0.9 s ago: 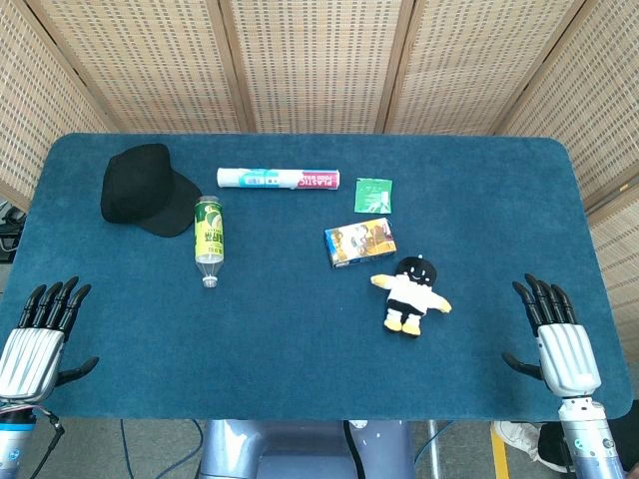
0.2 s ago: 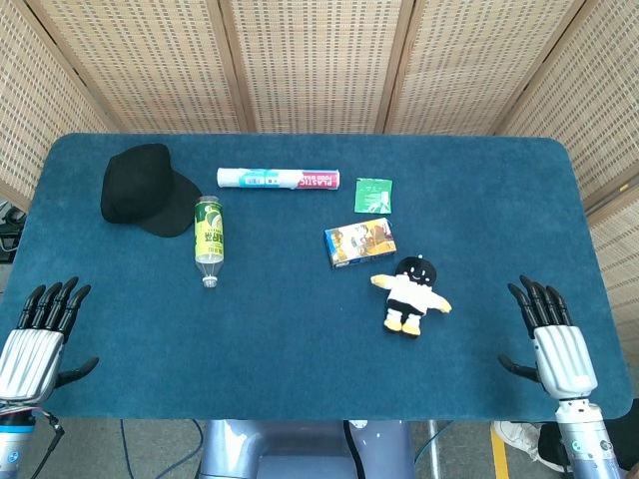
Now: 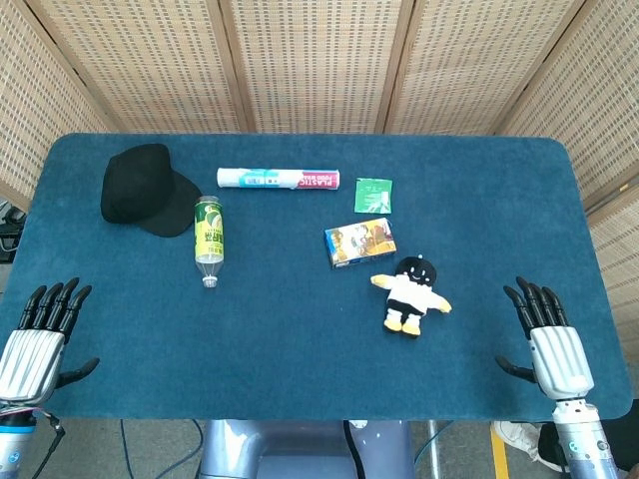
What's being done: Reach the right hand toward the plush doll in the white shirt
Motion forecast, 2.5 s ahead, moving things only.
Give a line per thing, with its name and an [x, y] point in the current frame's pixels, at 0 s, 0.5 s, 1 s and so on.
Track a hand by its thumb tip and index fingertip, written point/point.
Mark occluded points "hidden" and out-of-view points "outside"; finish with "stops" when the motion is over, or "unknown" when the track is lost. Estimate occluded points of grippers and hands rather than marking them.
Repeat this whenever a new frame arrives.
right robot hand: [496, 358]/[504, 287] [468, 346]/[466, 291] [445, 331]/[445, 288] [446, 320]/[446, 286] [443, 318]/[443, 291] [441, 315]/[444, 296]

